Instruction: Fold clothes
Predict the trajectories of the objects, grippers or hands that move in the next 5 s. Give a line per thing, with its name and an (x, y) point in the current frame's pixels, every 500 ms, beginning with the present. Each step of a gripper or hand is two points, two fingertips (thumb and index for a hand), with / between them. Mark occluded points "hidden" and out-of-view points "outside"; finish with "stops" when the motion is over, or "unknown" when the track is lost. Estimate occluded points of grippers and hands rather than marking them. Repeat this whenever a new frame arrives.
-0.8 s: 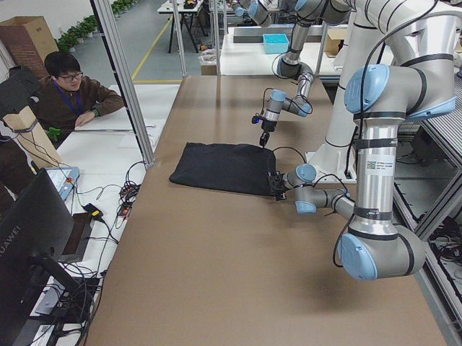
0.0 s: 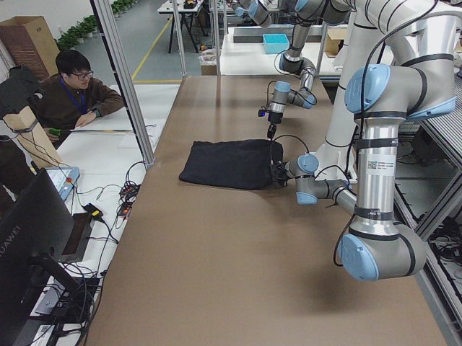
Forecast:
green-handled grabber stick: (98, 131) (93, 130) (88, 128) (86, 126) (89, 122) (92, 120) (95, 119) (96, 120) stops
left gripper: (269, 140)/(271, 141) (266, 137)/(268, 138) (263, 135)/(265, 136) (257, 133)/(259, 133) (244, 130)/(246, 131) (239, 131)/(241, 132) (237, 134)/(240, 135) (237, 138)/(240, 139) (236, 142)/(239, 142) (230, 144)/(233, 145) (221, 144)/(224, 145)
right gripper: (273, 182)/(271, 179) (267, 168)/(265, 166) (261, 155)/(259, 152) (250, 147)/(249, 144) (233, 148)/(231, 145) (221, 150)/(220, 147) (214, 154)/(213, 151) (207, 156)/(207, 153) (201, 159)/(202, 156) (199, 163)/(200, 160) (198, 166)/(199, 163)
hand on the left: (55, 131)/(58, 136) (57, 132)/(60, 136) (60, 132)/(63, 137) (61, 132)/(65, 136) (61, 131)/(65, 135) (61, 130)/(65, 134) (61, 129)/(65, 133) (61, 128)/(65, 132) (61, 127)/(64, 130) stops
hand on the right: (81, 123)/(76, 126) (81, 123)/(76, 126) (81, 123)/(76, 127) (83, 122)/(79, 126) (90, 119)/(88, 123) (95, 116)/(94, 121) (97, 116)/(97, 121) (98, 117)/(97, 122) stops

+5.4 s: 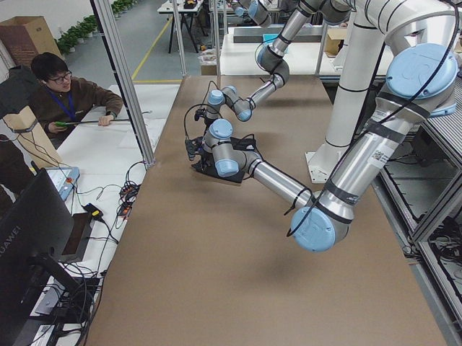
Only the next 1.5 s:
green-handled grabber stick: (100, 121) (104, 120) (109, 118) (114, 117)
left gripper: (206, 138)/(209, 138) (207, 120)/(210, 120) (208, 103)/(211, 103) (209, 86)/(211, 85)
right gripper: (200, 167)/(200, 164) (186, 192)/(187, 189) (172, 217)/(175, 214) (158, 241)/(162, 240)
hand on the left: (63, 125)/(67, 128) (67, 122)/(71, 126) (70, 120)/(75, 123) (74, 117)/(78, 121)

